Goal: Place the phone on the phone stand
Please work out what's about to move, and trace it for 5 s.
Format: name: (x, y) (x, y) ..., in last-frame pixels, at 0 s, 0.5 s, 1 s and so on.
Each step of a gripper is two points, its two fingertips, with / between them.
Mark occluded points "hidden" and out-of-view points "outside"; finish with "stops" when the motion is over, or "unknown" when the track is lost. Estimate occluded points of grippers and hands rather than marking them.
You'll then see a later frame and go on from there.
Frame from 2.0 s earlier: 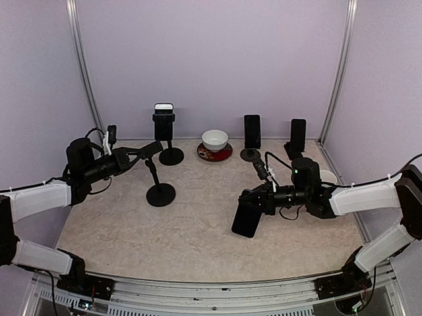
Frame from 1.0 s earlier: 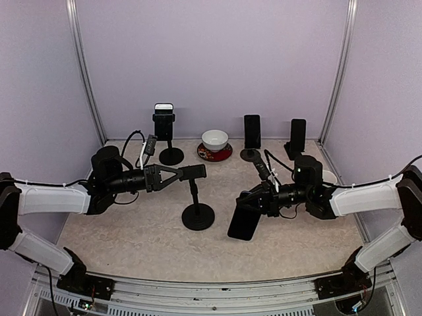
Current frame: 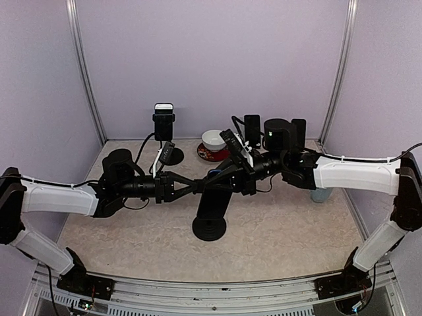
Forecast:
black phone with blue edge: (215, 195) (210, 198) (206, 201) (206, 202) (206, 203) (206, 203) (207, 203) stops
robot's left gripper: (196, 185)/(196, 186) (198, 186)/(198, 188) (200, 187)/(200, 190) (200, 190)/(200, 193) (200, 191)/(200, 194) (199, 190)/(198, 194) (198, 191)/(198, 194) (198, 192)/(199, 195) (196, 191)/(197, 194) (194, 190)/(195, 193) (191, 189)/(192, 192)
robot's right gripper: (205, 186)/(204, 183) (197, 191)/(196, 189) (195, 194)/(194, 192) (196, 196)/(194, 194) (195, 195)/(193, 193) (196, 194)/(194, 192) (197, 193)/(195, 191) stops

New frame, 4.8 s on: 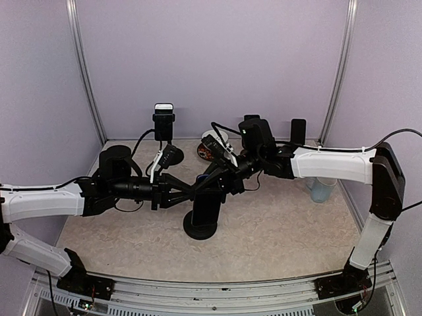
black phone with blue edge: (207, 200) (206, 199) (204, 197) (203, 195) (203, 193) (202, 191) (203, 187) (205, 185) (203, 185) (198, 186) (193, 187)
black round-base phone stand: (202, 213) (200, 213) (198, 213) (198, 212) (198, 212) (197, 211) (198, 209) (198, 207) (197, 207) (195, 208) (193, 208)
robot's left gripper: (193, 189)/(193, 193) (190, 188)/(191, 191) (188, 188)/(189, 191) (186, 186)/(187, 189) (185, 185)/(187, 188) (185, 184)/(186, 187) (184, 183)/(186, 186) (179, 163)/(183, 173) (173, 155)/(179, 167) (168, 153)/(174, 165) (165, 153)/(171, 164)
robot's right gripper: (197, 191)/(196, 189) (196, 189)/(195, 187) (195, 188)/(193, 186) (193, 185)/(193, 183) (193, 183)/(193, 182) (192, 180)/(191, 179) (191, 179)/(191, 178) (195, 173)/(195, 173) (190, 174)/(190, 173) (184, 176)/(184, 175) (179, 176)/(180, 175)

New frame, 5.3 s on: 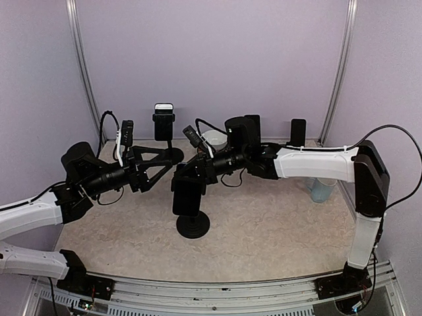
robot's left gripper: (164, 152)/(171, 163) (164, 152)/(170, 163) (164, 153)/(170, 164) (163, 153)/(170, 163) (162, 153)/(173, 164) (163, 152)/(182, 162) (169, 156)/(195, 165) (170, 156)/(199, 165) (174, 163)/(205, 170) (174, 169)/(200, 172) (176, 169)/(199, 172)
robot's right gripper: (175, 178)/(175, 177) (174, 178)/(175, 177) (175, 183)/(177, 180) (175, 185)/(178, 179) (184, 174)/(190, 164) (213, 167)/(222, 160) (229, 170)/(241, 166) stops

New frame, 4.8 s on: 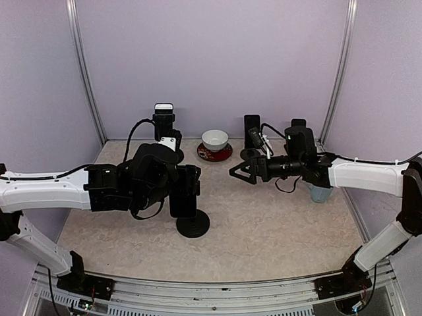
black phone with blue edge: (183, 191) (177, 190) (162, 179) (150, 168) (137, 160) (127, 151) (118, 142) (115, 132) (113, 127) (116, 124) (115, 123)
black round-base phone stand: (189, 211) (183, 211) (168, 200) (156, 190) (144, 181) (135, 172) (127, 162) (122, 153) (120, 148) (122, 144) (122, 143)
robot's left gripper: (176, 169)/(199, 172) (171, 167)/(194, 170) (155, 155)/(177, 157) (143, 145)/(164, 146) (128, 137)/(148, 136) (112, 132)/(130, 130) (106, 124)/(123, 120) (108, 114)/(124, 113) (106, 108)/(122, 107) (108, 106)/(124, 106) (111, 105)/(125, 105)
robot's right gripper: (231, 172)/(241, 168) (230, 172)/(241, 169) (230, 173)/(241, 170) (231, 172)/(242, 169) (232, 172)/(243, 169) (233, 175)/(244, 172) (236, 179)/(247, 176) (242, 183)/(252, 179) (245, 184)/(255, 179) stops

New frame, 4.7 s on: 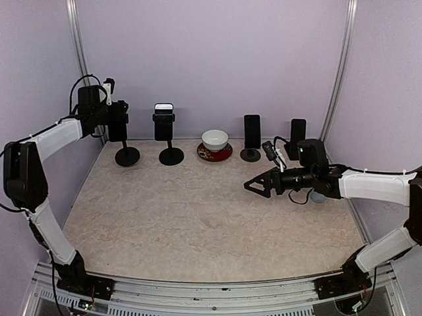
robot's left gripper: (111, 106)/(126, 106) (108, 106)/(122, 106) (106, 109)/(119, 109) (107, 111)/(120, 111) (103, 100)/(120, 99) (96, 89)/(116, 87) (85, 84)/(106, 79) (104, 117)/(127, 113) (111, 147)/(136, 142) (113, 186)/(137, 185) (114, 191)/(138, 190)
robot's right gripper: (245, 185)/(256, 180) (245, 187)/(256, 182) (245, 188)/(256, 182) (244, 188)/(255, 183) (244, 188)/(255, 183) (244, 188)/(255, 183) (245, 190)/(257, 185) (252, 196)/(268, 191) (268, 198)/(287, 194) (283, 202)/(304, 201) (296, 202)/(317, 205)

